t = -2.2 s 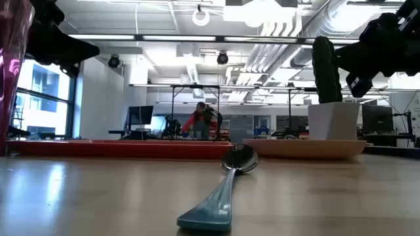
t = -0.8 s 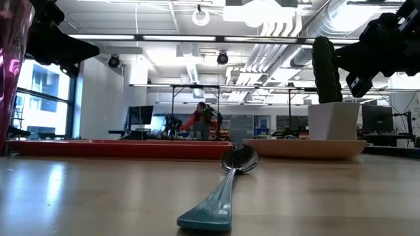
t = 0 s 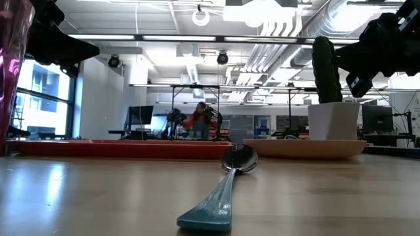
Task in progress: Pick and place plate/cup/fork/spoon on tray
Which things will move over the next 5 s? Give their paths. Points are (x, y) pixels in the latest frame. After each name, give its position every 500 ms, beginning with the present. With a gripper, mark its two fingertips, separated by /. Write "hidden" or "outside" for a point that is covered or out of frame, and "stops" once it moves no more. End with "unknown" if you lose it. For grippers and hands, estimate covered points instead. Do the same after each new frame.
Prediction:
robot's left gripper: (97, 51)/(97, 51) (98, 51)/(98, 51) (104, 56)/(104, 56) stops
robot's right gripper: (336, 53)/(332, 61) (336, 53)/(332, 61) (336, 53)/(332, 60) (333, 50)/(329, 58) outside outside (308, 35)/(309, 42) (296, 67)/(300, 76) (295, 106)/(299, 113) (308, 147)/(311, 149) (309, 156)/(310, 156)

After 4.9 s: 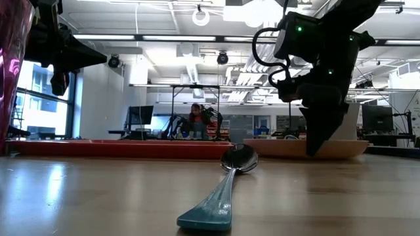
pink plate: (306, 149) (302, 139) (285, 121) (249, 92) (213, 63) (199, 51) (188, 56) (164, 81) (151, 108) (148, 125) (150, 134)
robot's left gripper: (106, 59)/(106, 59) (106, 59)/(106, 59) (106, 59)/(106, 59) (106, 56)/(106, 56) (106, 45)/(106, 45) (104, 28)/(104, 28) (97, 30)/(97, 30) (94, 38)/(94, 38) (95, 42)/(95, 42) stops
robot's right gripper: (309, 156)/(311, 156) (300, 150)/(300, 150) (261, 105)/(261, 105) (234, 82)/(234, 83) (202, 45)/(202, 45) (196, 6)/(197, 6) (179, 32)/(179, 32) (155, 69)/(155, 69) (151, 107)/(151, 107) (153, 128)/(153, 127) (154, 136)/(154, 136)

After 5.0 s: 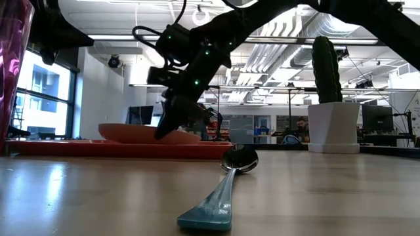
robot's right gripper: (154, 136)/(154, 136) (154, 136)/(154, 136) (154, 136)/(154, 136) (155, 137)/(155, 135) (163, 100)/(166, 103) (206, 104)/(210, 106) (253, 107)/(255, 106) (272, 79)/(273, 77) (284, 54)/(287, 55) (282, 70)/(288, 72) (256, 75)/(265, 81)

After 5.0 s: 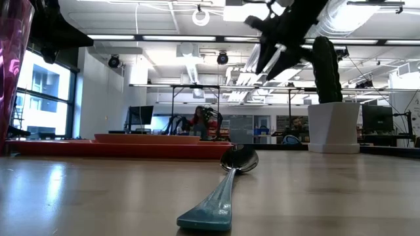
pink plate: (147, 141) (147, 141) (147, 141) (148, 141) (154, 141) (164, 141) (177, 142) (195, 142) (205, 142) stops
red tray: (119, 149) (119, 149) (119, 149) (121, 149) (131, 149) (147, 150) (165, 150) (188, 150) (200, 151) stops
robot's left gripper: (94, 42)/(94, 42) (94, 43)/(94, 42) (94, 43)/(94, 43) (94, 43)/(94, 43) (94, 43)/(94, 43) (94, 43)/(94, 43) (94, 43)/(94, 43) (94, 43)/(94, 43) (93, 44)/(93, 44) (90, 62)/(90, 62) (89, 80)/(89, 80)
robot's right gripper: (256, 75)/(265, 81) (241, 109)/(251, 114) (233, 131)/(243, 135) (231, 147)/(242, 151) (238, 150)/(248, 152) (249, 154)/(260, 156) (263, 154)/(274, 155) (285, 155)/(296, 154) (294, 156)/(305, 154) (286, 133)/(297, 133) (270, 90)/(280, 94)

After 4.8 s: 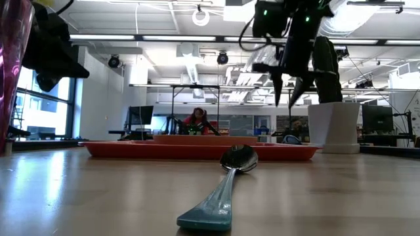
robot's left gripper: (88, 75)/(88, 75) (95, 81)/(95, 81) (121, 64)/(121, 64) (147, 91)/(147, 90) (149, 119)/(149, 119) (138, 141)/(138, 141) (135, 156)/(135, 156) (146, 154)/(146, 154) (159, 148)/(159, 148) (172, 126)/(172, 126) (173, 90)/(173, 90)
robot's right gripper: (276, 107)/(287, 109) (262, 68)/(271, 73) (264, 49)/(271, 55) (264, 52)/(272, 57) (262, 51)/(268, 56) (262, 52)/(268, 58) (262, 52)/(268, 57) (262, 52)/(268, 57) (262, 52)/(268, 57) (258, 44)/(263, 51) (270, 42)/(276, 50)

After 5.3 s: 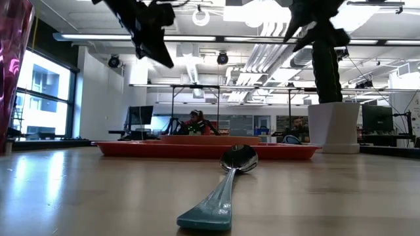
robot's left gripper: (172, 67)/(172, 67) (167, 55)/(167, 55) (166, 54)/(166, 54) (162, 57)/(162, 57) (162, 56)/(162, 56) (162, 56)/(162, 56) (162, 56)/(162, 56) (162, 56)/(162, 56) (160, 58)/(160, 58) (158, 60)/(158, 60) (158, 60)/(158, 60)
robot's right gripper: (284, 43)/(292, 51) (311, 29)/(323, 38) (354, 45)/(373, 54) outside outside outside outside outside outside outside (354, 99)/(354, 99)

